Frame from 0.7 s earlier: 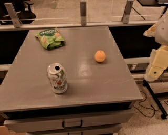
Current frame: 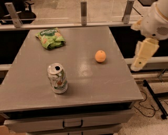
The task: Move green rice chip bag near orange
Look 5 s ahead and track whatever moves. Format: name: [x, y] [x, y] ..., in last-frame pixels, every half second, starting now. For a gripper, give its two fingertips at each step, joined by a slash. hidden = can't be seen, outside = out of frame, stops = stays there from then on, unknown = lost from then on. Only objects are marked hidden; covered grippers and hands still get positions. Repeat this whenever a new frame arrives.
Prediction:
green rice chip bag: [50, 39] [50, 39] [50, 39] [50, 39] [50, 39] [50, 39] [50, 38] [49, 38] [51, 37] [55, 32] [59, 25]
robot gripper: [134, 69]/[132, 27] [116, 61]/[116, 22] [99, 53]/[101, 16] [82, 47]/[86, 14] [66, 45]/[74, 18] [54, 44]/[62, 23] [50, 45]/[57, 28] [48, 44]/[54, 33] [50, 42]/[54, 35] [54, 37]/[56, 32] [58, 30]/[60, 25]

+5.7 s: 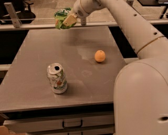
green rice chip bag: [65, 18] [78, 15] [90, 14] [100, 22] [106, 30] [109, 36] [110, 39] [110, 41] [110, 43] stops
robot gripper: [64, 24]/[66, 18] [78, 21]/[80, 15] [91, 21]/[93, 14] [102, 28]/[104, 21] [110, 35]/[111, 28] [114, 41]/[115, 33] [115, 43]/[116, 35] [116, 45]/[117, 37] [117, 49]/[116, 38] [118, 53]/[115, 35] [122, 52]/[119, 28]

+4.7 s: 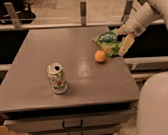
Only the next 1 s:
robot gripper: [120, 55]/[115, 32] [125, 49]/[124, 22] [135, 38]/[142, 3]

